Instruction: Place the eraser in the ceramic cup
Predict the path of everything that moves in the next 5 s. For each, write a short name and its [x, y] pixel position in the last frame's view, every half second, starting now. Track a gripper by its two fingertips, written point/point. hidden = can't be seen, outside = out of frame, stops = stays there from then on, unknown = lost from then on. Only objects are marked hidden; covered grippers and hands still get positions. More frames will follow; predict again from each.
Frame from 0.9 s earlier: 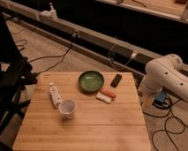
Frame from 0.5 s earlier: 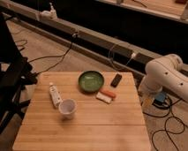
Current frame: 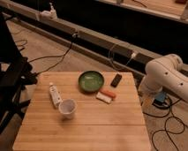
robot's right gripper: [145, 106]/[140, 89] [145, 106]/[141, 89] [145, 106]/[141, 89] [144, 102]/[139, 85] [135, 88]/[128, 73] [130, 85]/[123, 71] [131, 86]/[123, 72] [125, 86]/[118, 74] [120, 86]/[114, 74] [118, 88]/[112, 76] [116, 86]/[111, 79]

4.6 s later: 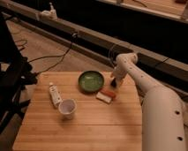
black rectangular eraser: [116, 80] [116, 79] [115, 77] [114, 73] [108, 72] [104, 73] [101, 73] [92, 77] [81, 80] [73, 93] [67, 101]
robot's right gripper: [118, 88]/[111, 77] [115, 85]/[112, 79] [115, 80]/[114, 79] [114, 74]/[113, 73] [109, 73]/[108, 72] [101, 74]/[101, 73] [101, 75]/[100, 73] [99, 75]/[98, 74] [82, 81]/[82, 80] [74, 96]/[73, 95] [68, 101]/[67, 100]

